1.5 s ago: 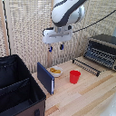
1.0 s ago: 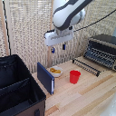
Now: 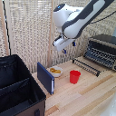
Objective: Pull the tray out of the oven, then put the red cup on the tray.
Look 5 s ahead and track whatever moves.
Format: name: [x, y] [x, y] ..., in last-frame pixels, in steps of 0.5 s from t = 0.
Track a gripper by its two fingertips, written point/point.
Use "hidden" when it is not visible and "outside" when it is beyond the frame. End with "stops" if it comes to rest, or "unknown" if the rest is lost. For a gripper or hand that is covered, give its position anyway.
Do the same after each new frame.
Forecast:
gripper: [74, 46]/[66, 52] [80, 44]/[72, 52] [84, 44]/[77, 52] [88, 45]/[82, 53] [91, 46]/[86, 54] [95, 48]/[90, 55] [99, 49]/[94, 56] [102, 50]/[96, 57] [103, 52]/[98, 58] [103, 53]/[101, 55] [101, 54]/[100, 54]

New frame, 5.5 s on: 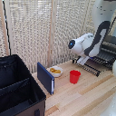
gripper: [94, 57]/[94, 57] [92, 57]/[91, 59] [90, 51]/[86, 57] [88, 45]/[82, 53] [87, 42]/[80, 49] [91, 40]/[82, 47] [93, 44]/[82, 48] [93, 51]/[82, 54] [90, 60]/[81, 63] [90, 68]/[80, 71] [89, 74]/[80, 77]

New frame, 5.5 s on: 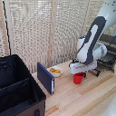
red cup: [78, 78] [78, 71] [77, 62] [76, 52] [76, 42] [80, 35] [87, 31] [92, 36] [89, 40] [88, 41] [91, 38]
gripper: [87, 76]/[83, 77] [83, 72]/[83, 72] [83, 59]/[83, 59] [82, 48]/[81, 48] [81, 43]/[81, 43] [85, 35]/[84, 35] [93, 31]/[93, 31] [98, 36]/[98, 36] [94, 41]/[93, 41] [93, 42]/[93, 42] [97, 37]/[97, 37]

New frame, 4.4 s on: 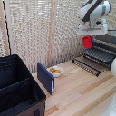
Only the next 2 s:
red cup: [87, 42] [91, 38] [94, 40] [94, 46] [94, 49]
gripper: [93, 42]/[93, 42] [96, 38]/[96, 38] [100, 41]/[100, 41] [100, 47]/[100, 47] [101, 50]/[99, 50]

